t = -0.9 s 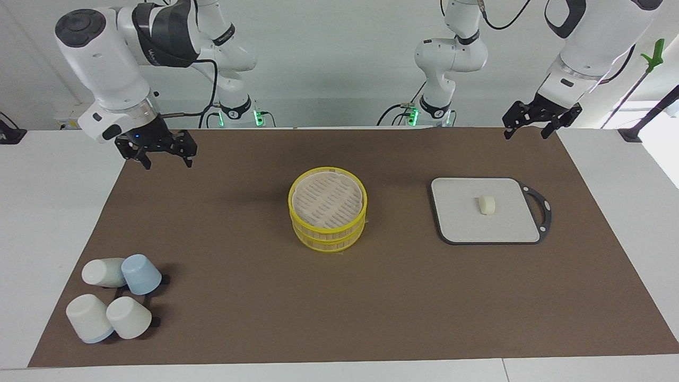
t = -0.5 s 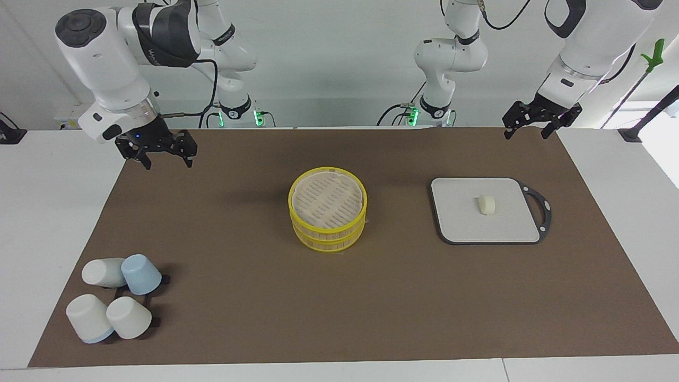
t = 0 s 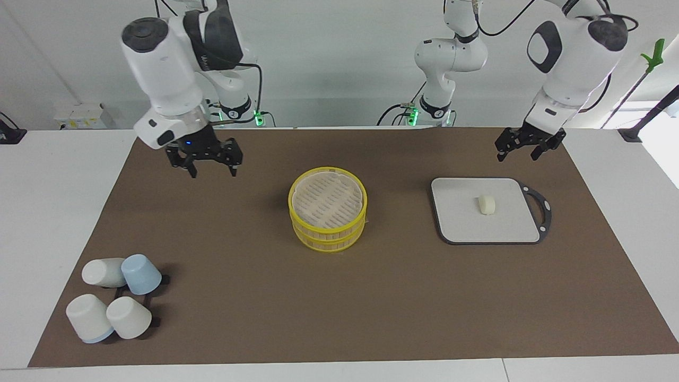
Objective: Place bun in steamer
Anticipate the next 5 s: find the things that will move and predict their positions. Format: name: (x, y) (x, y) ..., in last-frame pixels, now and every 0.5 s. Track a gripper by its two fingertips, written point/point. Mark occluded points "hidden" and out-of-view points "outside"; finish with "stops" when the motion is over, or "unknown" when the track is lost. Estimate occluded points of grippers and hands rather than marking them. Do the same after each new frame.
yellow-rimmed steamer lid: (328, 203) (328, 203) (328, 203) (328, 203) (315, 203) (236, 215) (153, 230) (144, 233) (177, 230) (236, 219) (294, 204)
small white bun: (486, 205) (486, 205) (486, 205) (492, 203) (499, 188) (450, 181) (365, 200) (341, 211) (337, 212) (337, 212) hidden
robot's left gripper: (502, 159)/(534, 157) (478, 195)/(505, 195) (476, 204)/(500, 205) (483, 207)/(492, 207) (501, 187)/(511, 187) (446, 178)/(456, 176) (349, 206)/(357, 205) (333, 213)/(342, 212) (328, 210)/(355, 204) (436, 173)/(465, 166) (503, 143)/(536, 141)
robot's right gripper: (197, 175)/(233, 174) (317, 184)/(349, 185) (350, 198)/(380, 199) (355, 201)/(376, 203) (360, 201)/(363, 201) (281, 212)/(285, 211) (190, 222)/(193, 222) (189, 225)/(193, 225) (214, 225)/(218, 225) (305, 209)/(308, 210) (352, 204)/(355, 205)

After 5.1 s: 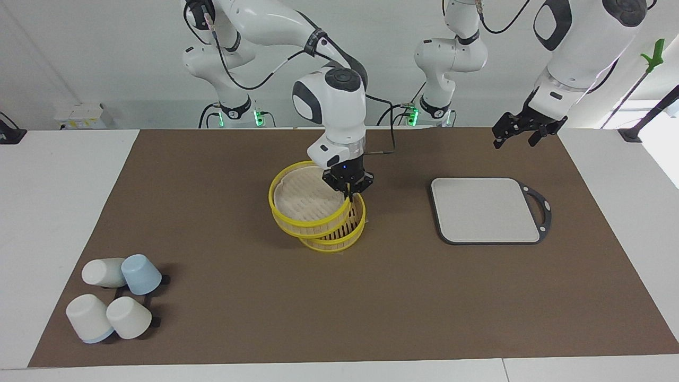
yellow-rimmed steamer lid: (310, 199) (330, 198) stops
robot's right gripper: (354, 206)/(357, 206) (367, 201)/(370, 201) (363, 208)/(366, 208) (362, 210)/(365, 210) (364, 210)/(367, 210) (364, 211)/(367, 211) (347, 208)/(367, 210) (226, 190)/(266, 189) (152, 164)/(191, 163) stops

